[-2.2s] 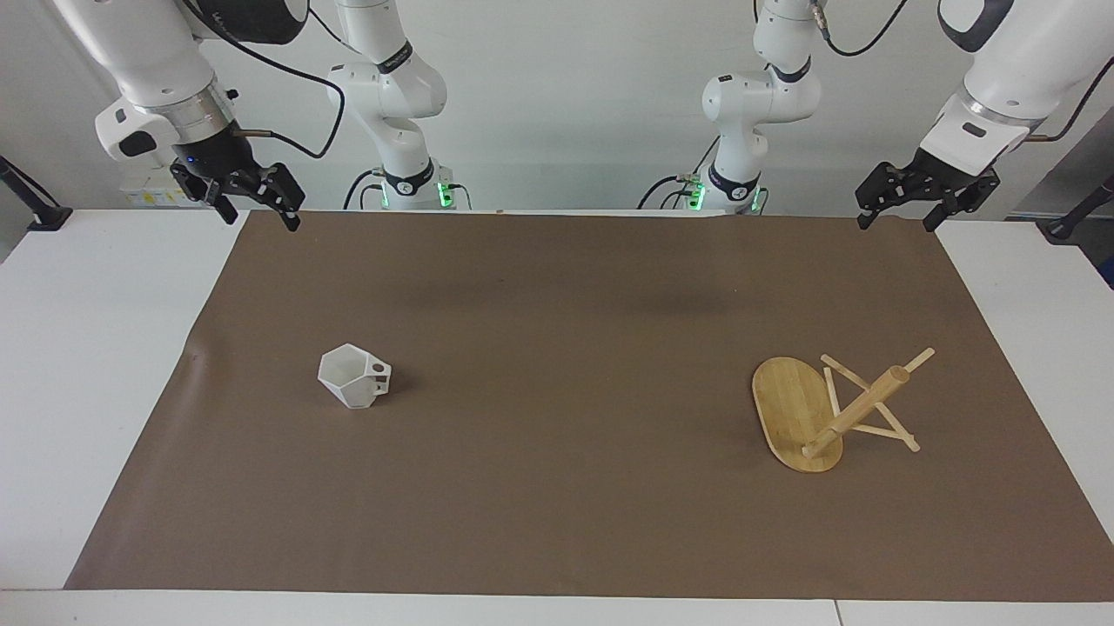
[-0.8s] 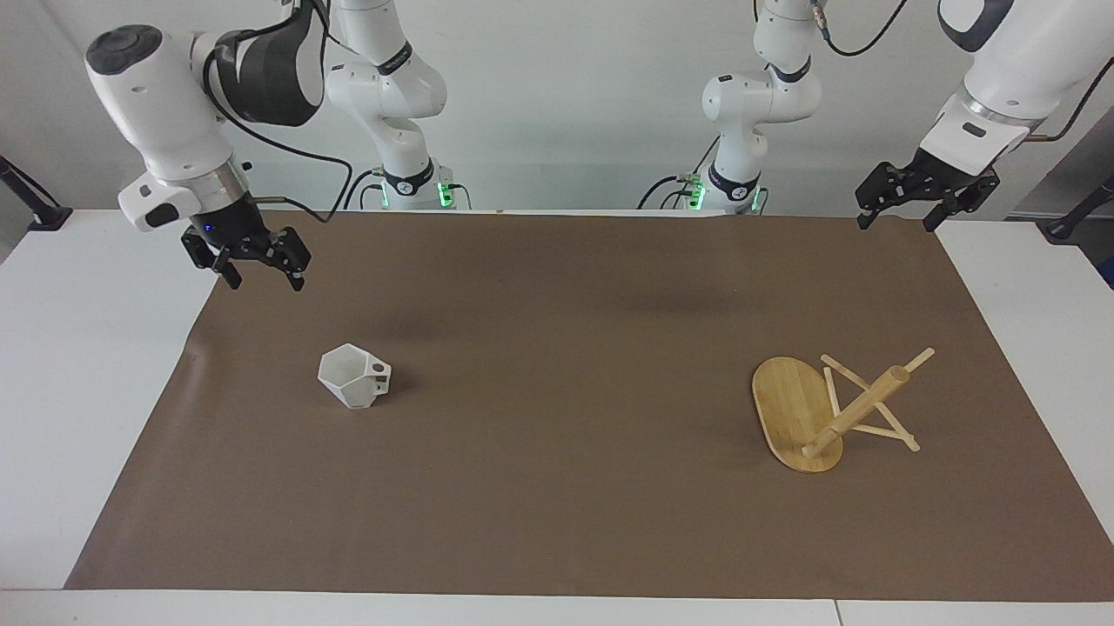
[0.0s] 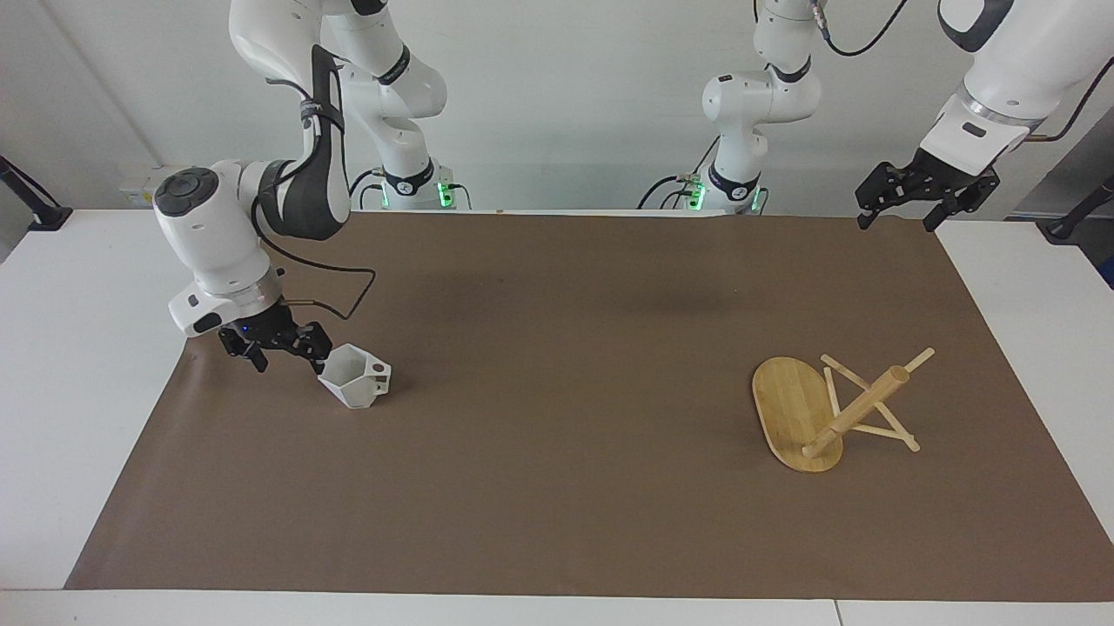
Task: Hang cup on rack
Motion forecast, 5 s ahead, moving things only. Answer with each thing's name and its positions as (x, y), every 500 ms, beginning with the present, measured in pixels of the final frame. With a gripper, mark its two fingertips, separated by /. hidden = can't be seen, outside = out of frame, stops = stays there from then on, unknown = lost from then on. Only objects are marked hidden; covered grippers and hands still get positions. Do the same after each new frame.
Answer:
white faceted cup: (353, 376) (353, 376) (353, 376) (351, 377) (350, 377) (349, 378) (345, 377) (346, 366) (405, 348) (518, 326) (588, 308)
robot's left gripper: (866, 223)/(927, 224) (866, 223)/(927, 224) (866, 223)/(927, 224) (866, 223)/(927, 224) (866, 223)/(927, 224) (866, 223)/(927, 224) (866, 223)/(928, 224) (872, 223)/(933, 224) (864, 218)/(924, 219) (868, 220)/(927, 220) (839, 239)/(897, 259)
robot's right gripper: (279, 367)/(331, 369) (286, 369)/(337, 371) (291, 370)/(341, 371) (307, 374)/(331, 374) (320, 374)/(322, 374) (319, 374)/(321, 374) (309, 362)/(311, 362) (352, 350)/(354, 349) (437, 340)/(439, 339) (530, 323)/(532, 323) (557, 311)/(559, 310)

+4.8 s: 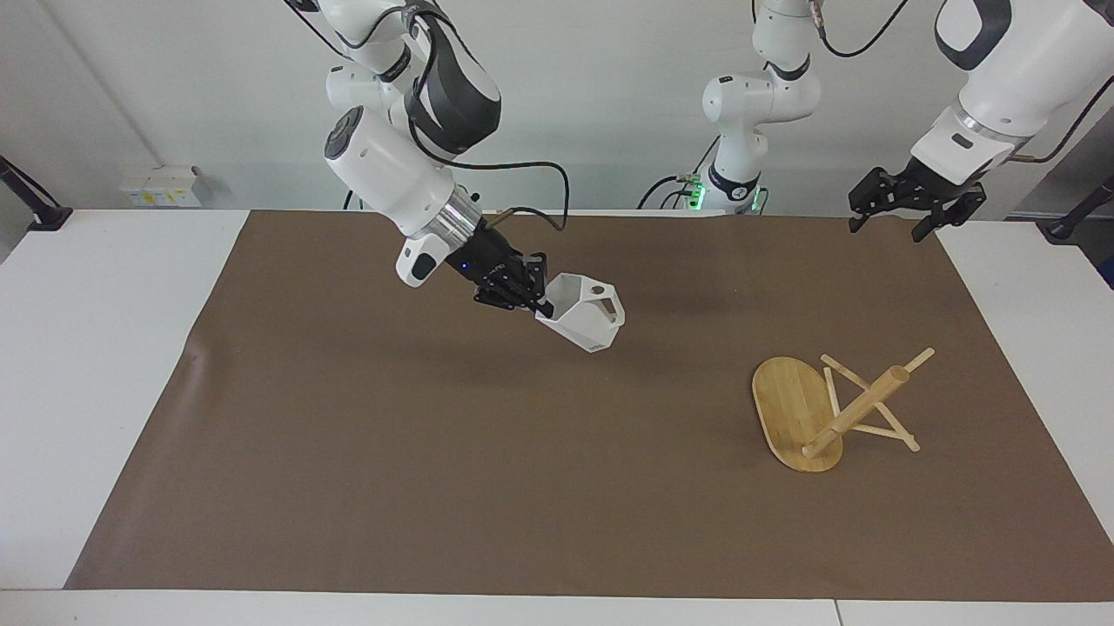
white faceted cup: (580, 311) (598, 303) (610, 304) (645, 288) (655, 279) stops
robot's left gripper: (857, 227)/(916, 234) (812, 251)/(867, 281) (767, 258)/(810, 301) (726, 271)/(758, 318) (700, 290)/(726, 334) (691, 290)/(713, 333) (708, 289)/(730, 333) (698, 281)/(718, 326) (689, 273)/(705, 317) (666, 268)/(684, 312) (662, 269)/(682, 313)
robot's right gripper: (548, 315)/(550, 314) (565, 309)/(567, 308) (576, 311)/(578, 310) (613, 299)/(615, 298) (629, 287)/(631, 286) stops

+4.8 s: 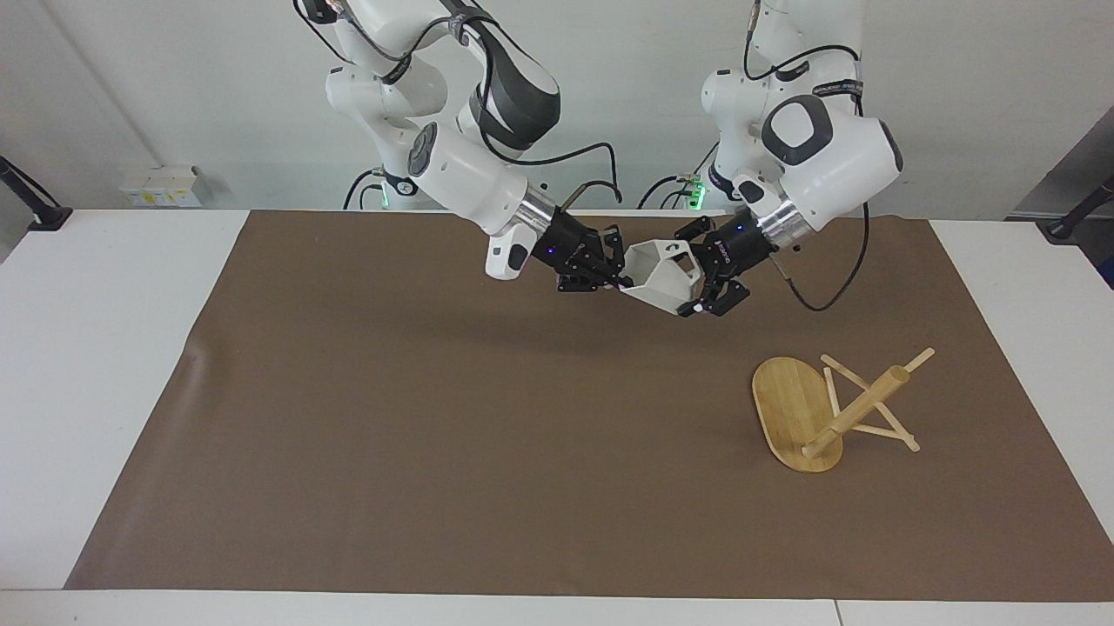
white faceted cup: (661, 277) (661, 277) (659, 277) (655, 277) (672, 287) (714, 307) (746, 328) (760, 343) (768, 354) (773, 360) (782, 370)
robot's left gripper: (662, 269)/(682, 313) (660, 275)/(676, 311) (659, 276)/(675, 310) (656, 276)/(671, 309) (670, 282)/(687, 315) (722, 300)/(747, 332) (740, 312)/(772, 342) (752, 325)/(789, 352) (751, 335)/(788, 358) (750, 339)/(788, 359) (757, 345)/(795, 364)
robot's right gripper: (629, 289)/(630, 287) (628, 290)/(629, 288) (627, 290)/(629, 289) (619, 294)/(644, 275) (600, 301)/(643, 270) (469, 348)/(514, 326) (319, 353)/(373, 345) (260, 329)/(318, 326) (237, 280)/(299, 279) (238, 240)/(300, 242) (220, 214)/(281, 218)

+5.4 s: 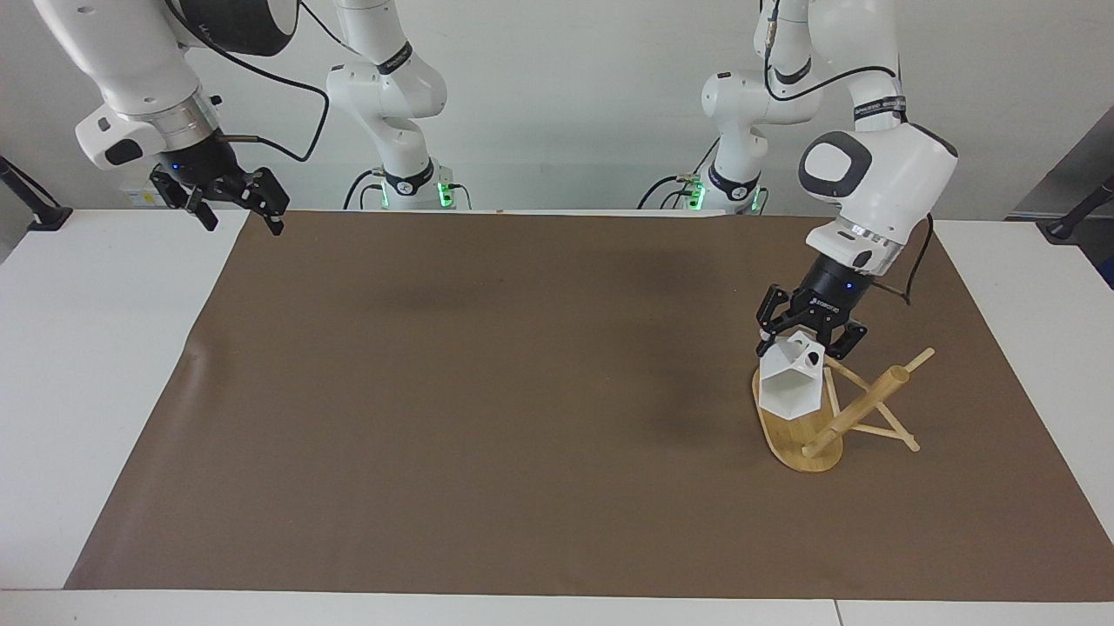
white faceted cup: (790, 377) (799, 383) (801, 386) (805, 387) (813, 388) (820, 389) (822, 389) (824, 394) stops
robot's left gripper: (764, 356)/(803, 373) (768, 363)/(808, 377) (767, 365)/(805, 377) (770, 366)/(806, 377) (783, 368)/(819, 378) (787, 369)/(822, 378) (787, 368)/(823, 377) (787, 363)/(833, 375) (832, 327)/(888, 340) (875, 262)/(938, 269) (880, 244)/(945, 250)

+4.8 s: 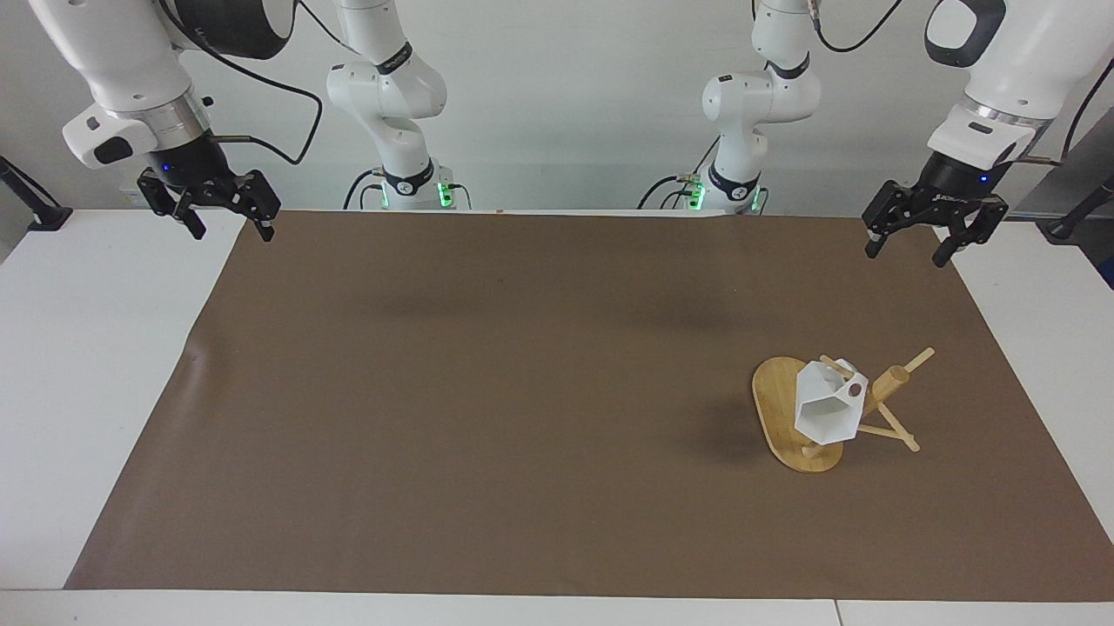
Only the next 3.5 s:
robot's left gripper: (874, 254)/(937, 262) (877, 239)/(942, 245) (877, 230)/(939, 237) (887, 212)/(949, 218) (896, 194)/(961, 200) (895, 193)/(961, 199) (900, 196)/(966, 198) (905, 201)/(970, 200)

